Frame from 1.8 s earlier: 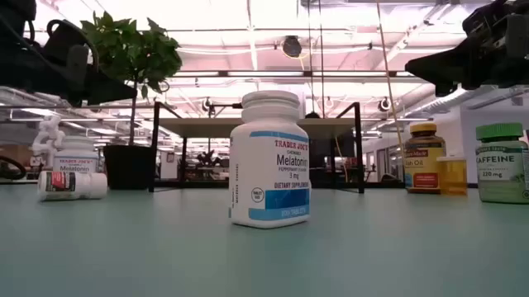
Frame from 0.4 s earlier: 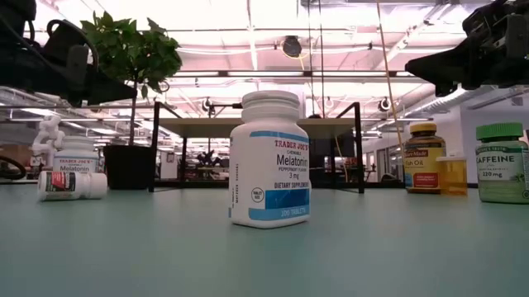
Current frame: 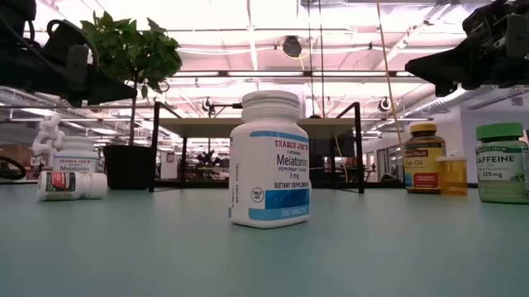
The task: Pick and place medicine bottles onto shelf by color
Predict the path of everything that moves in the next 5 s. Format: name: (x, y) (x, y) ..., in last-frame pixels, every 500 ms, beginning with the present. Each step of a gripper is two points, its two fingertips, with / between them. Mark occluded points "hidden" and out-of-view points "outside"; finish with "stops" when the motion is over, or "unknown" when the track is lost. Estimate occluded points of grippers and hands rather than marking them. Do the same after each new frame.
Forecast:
robot's left gripper: (138, 94)/(139, 93) (138, 94)/(139, 93) (138, 94)/(139, 93) (138, 94)/(139, 93) (139, 88)/(140, 85) (139, 85)/(140, 82) (143, 76)/(145, 74) (162, 69)/(162, 68) (144, 29)/(143, 25) (134, 41)/(135, 34) outside
robot's right gripper: (411, 76)/(409, 78) (411, 76)/(409, 78) (411, 76)/(409, 78) (411, 72)/(409, 74) (416, 27)/(414, 30) (412, 55)/(414, 56) (412, 41)/(414, 42) (394, 52)/(394, 55) (385, 66)/(385, 69) (382, 70)/(382, 76) (384, 51)/(386, 60)

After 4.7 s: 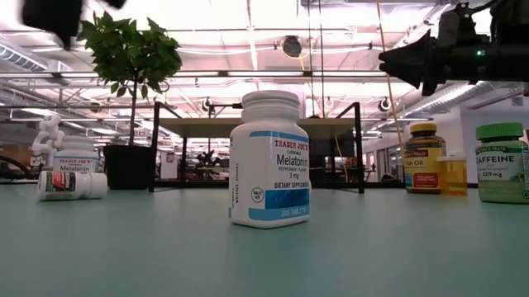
white headache medicine bottle with purple label: hidden hidden hidden hidden hidden hidden hidden hidden (130, 111) (181, 93) (232, 74)
robot's left gripper: (66, 52)/(73, 39) outside outside outside outside outside outside outside/(4, 63) (110, 89)/(123, 62) (207, 64)/(204, 41) (234, 43)/(228, 26)
robot's right gripper: (382, 65)/(383, 73) (384, 53)/(386, 61) (379, 68)/(381, 74) (377, 71)/(379, 79) (375, 80)/(378, 87) (375, 82)/(378, 88) (375, 81)/(378, 88) (383, 49)/(376, 63) (358, 40)/(346, 63) (321, 18)/(299, 52) (289, 37)/(269, 72)

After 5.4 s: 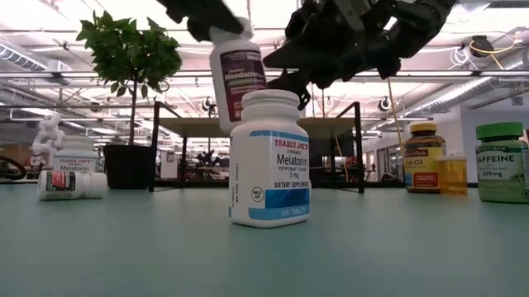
white headache medicine bottle with purple label: (239, 79) (238, 68) (235, 51) (237, 53) (251, 48) (265, 44) (279, 40) (276, 41) (275, 53) (277, 58) (278, 61)
robot's left gripper: (250, 48)/(247, 36) (260, 38)/(260, 27) (270, 20)/(271, 8) (270, 21)/(271, 8) (269, 21)/(271, 7) (290, 21)/(294, 10) (296, 3)/outside (294, 8)/outside (277, 30)/(292, 16) (274, 29)/(288, 15) (272, 26)/(281, 15)
robot's right gripper: (266, 62)/(255, 93) (257, 64)/(248, 83) (247, 48)/(242, 64) (247, 65)/(247, 76) (286, 50)/(280, 58) (299, 47)/(293, 57) (280, 47)/(273, 60) (272, 55)/(268, 65) (269, 69)/(270, 77) (270, 76)/(271, 84) (269, 74)/(271, 83)

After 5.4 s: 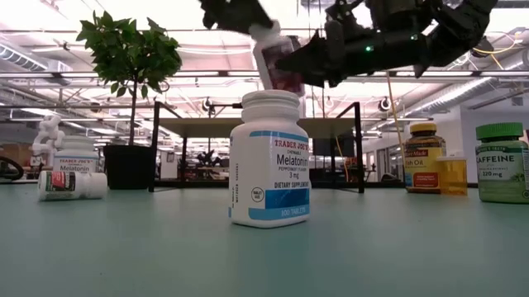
white headache medicine bottle with purple label: (279, 64) (241, 78) (218, 93) (207, 99) (204, 100) (205, 100) (207, 100) (207, 100) (207, 100) hidden hidden
robot's left gripper: (263, 38)/(272, 31) (236, 53)/(247, 50) (209, 80)/(220, 79) (203, 84)/(214, 83) (200, 86)/(214, 85) (210, 68)/(225, 66) (201, 40)/(212, 36) (162, 62)/(171, 57) (178, 91)/(189, 83) (217, 100)/(226, 87) (231, 106)/(240, 95)
robot's right gripper: (277, 63)/(285, 75) (301, 60)/(306, 75) (301, 64)/(307, 78) (301, 68)/(308, 82) (301, 72)/(309, 85) (302, 80)/(311, 90) (304, 84)/(312, 92) (329, 36)/(330, 56) (331, 39)/(334, 52) (391, 87)/(401, 86) (408, 109)/(422, 110)

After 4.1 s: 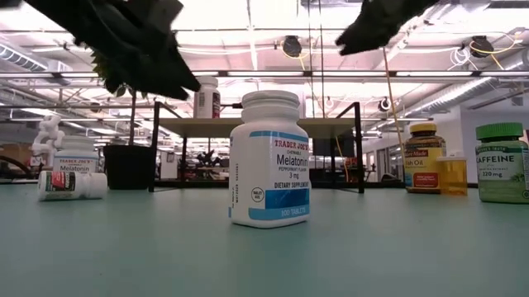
yellow fish oil bottle: (425, 159) (425, 159) (425, 159) (425, 158) (424, 152) (405, 136) (376, 113) (346, 90) (345, 68) (341, 51) (338, 50)
small amber pill bottle with white cap: (452, 176) (452, 176) (452, 176) (453, 176) (455, 176) (458, 176) (462, 175) (465, 175) stops
robot's left gripper: (192, 98)/(203, 90) (229, 91)/(238, 76) (231, 107)/(239, 97) (226, 115)/(235, 105) (229, 111)/(238, 100) (232, 110)/(245, 91) (248, 89)/(262, 60) (308, 80)/(323, 50) (317, 81)/(334, 58) (316, 54)/(333, 31) (317, 52)/(332, 31)
robot's right gripper: (339, 44)/(344, 53) (397, 93)/(408, 90) (413, 116)/(427, 116) (416, 133)/(427, 131) (417, 126)/(424, 126) (419, 97)/(421, 99) (411, 65)/(407, 75) (355, 42)/(345, 57) (331, 15)/(316, 31) (320, 2)/(305, 18) outside/(292, 16)

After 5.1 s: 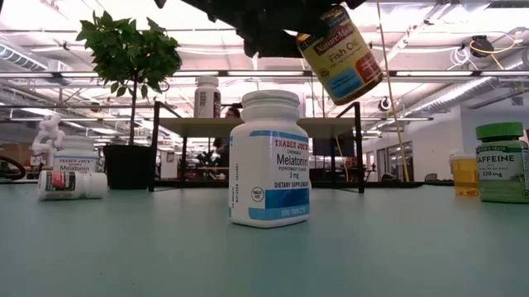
yellow fish oil bottle: (337, 51) (325, 54) (313, 56) (307, 51) (303, 56) (300, 53) (296, 50) (284, 57) (292, 40) stops
robot's left gripper: (313, 55)/(327, 33) (301, 43)/(311, 22) (279, 77)/(292, 66) (239, 81)/(255, 76) (263, 71)/(274, 48) (299, 55)/(312, 34) (302, 50)/(311, 32) (281, 52)/(291, 38) (292, 37)/(305, 18) (295, 37)/(307, 16) (295, 40)/(307, 19)
robot's right gripper: outside/(292, 15) outside/(280, 5) outside/(279, 12) (303, 11)/(290, 24) (292, 0)/(283, 13) outside/(280, 13) outside/(279, 5) outside/(303, 17) (322, 27)/(314, 49) (293, 45)/(287, 65) (292, 51)/(287, 68)

